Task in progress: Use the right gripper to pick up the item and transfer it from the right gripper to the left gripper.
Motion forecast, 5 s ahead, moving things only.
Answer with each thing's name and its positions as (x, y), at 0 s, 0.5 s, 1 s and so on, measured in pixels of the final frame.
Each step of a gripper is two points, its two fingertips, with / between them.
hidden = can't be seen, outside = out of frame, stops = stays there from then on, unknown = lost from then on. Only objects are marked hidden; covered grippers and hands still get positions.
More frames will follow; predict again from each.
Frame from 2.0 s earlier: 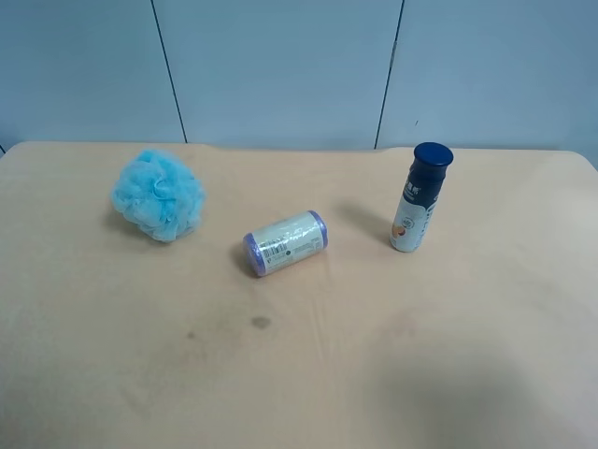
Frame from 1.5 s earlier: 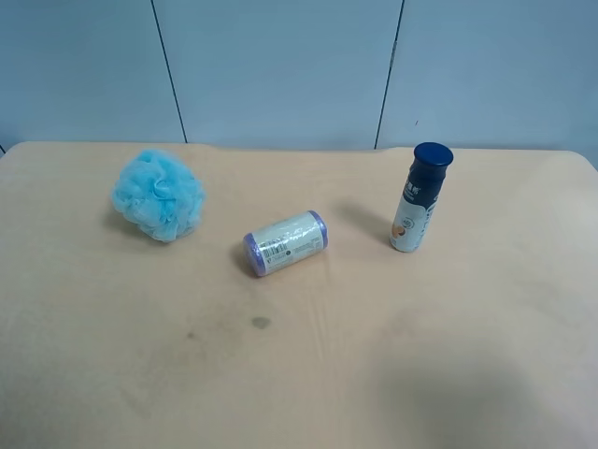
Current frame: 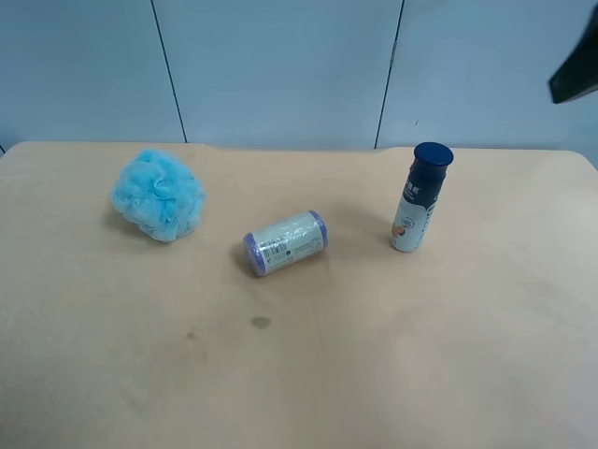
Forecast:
blue and white yogurt bottle: (420, 197) (420, 197) (420, 197) (420, 197) (418, 197) (413, 186) (409, 166) (405, 147) (329, 153) (262, 156) (233, 144)
right gripper: (555, 101)/(596, 82) (427, 145)/(504, 123) (403, 175)/(473, 152) (390, 192)/(457, 171) (384, 202)/(442, 185) (386, 190)/(435, 175) (389, 165)/(432, 154) (393, 141)/(429, 133) (319, 152)/(360, 141) (254, 157)/(299, 146) (226, 146)/(273, 138)

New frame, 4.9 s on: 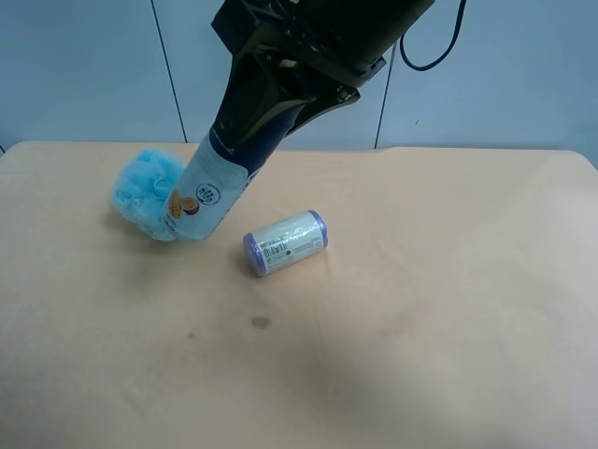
blue and white yogurt bottle: (236, 144) (214, 143) (211, 144) (202, 143) (200, 147) stops
left gripper: outside (133, 261)/(97, 174) (202, 240)/(163, 159) (218, 239)/(176, 160) (219, 226)/(187, 167) (216, 220)/(189, 169) stops
right gripper: (229, 147)/(276, 138) (208, 141)/(258, 138) (206, 142)/(256, 138) (197, 136)/(248, 135) (194, 134)/(246, 133) (199, 141)/(269, 142) (226, 164)/(310, 149) outside outside outside outside

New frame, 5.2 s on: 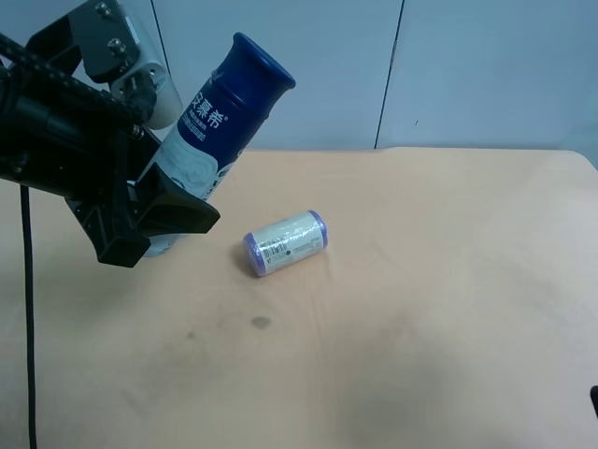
blue and white yogurt bottle: (203, 149) (203, 149) (203, 149) (201, 146) (161, 112) (100, 95) (25, 113) (8, 189) (31, 227) (41, 233) (48, 241)
left gripper: (217, 220)/(190, 168) (217, 220)/(190, 168) (217, 220)/(190, 168) (216, 218)/(189, 167) (185, 182)/(158, 134) (124, 153)/(97, 112) (50, 159)/(22, 132) (29, 226)/(0, 213) (55, 257)/(7, 247) (67, 260)/(14, 252) (74, 258)/(14, 255)

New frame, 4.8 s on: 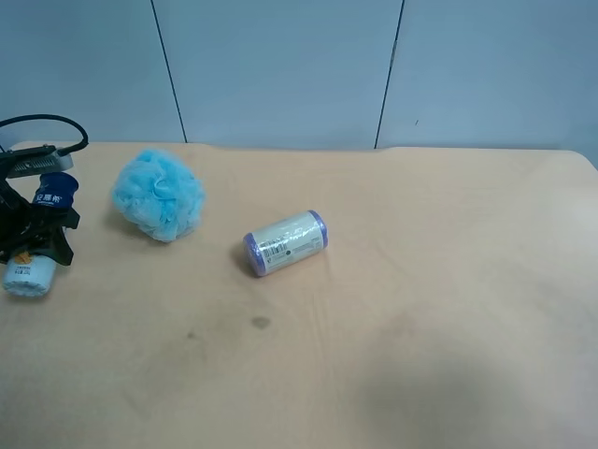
blue and white yogurt bottle: (43, 235) (53, 247) (61, 256) stops
left gripper: (69, 261)/(15, 253) (79, 256)/(14, 257) (87, 252)/(13, 261) outside outside outside outside outside outside outside outside

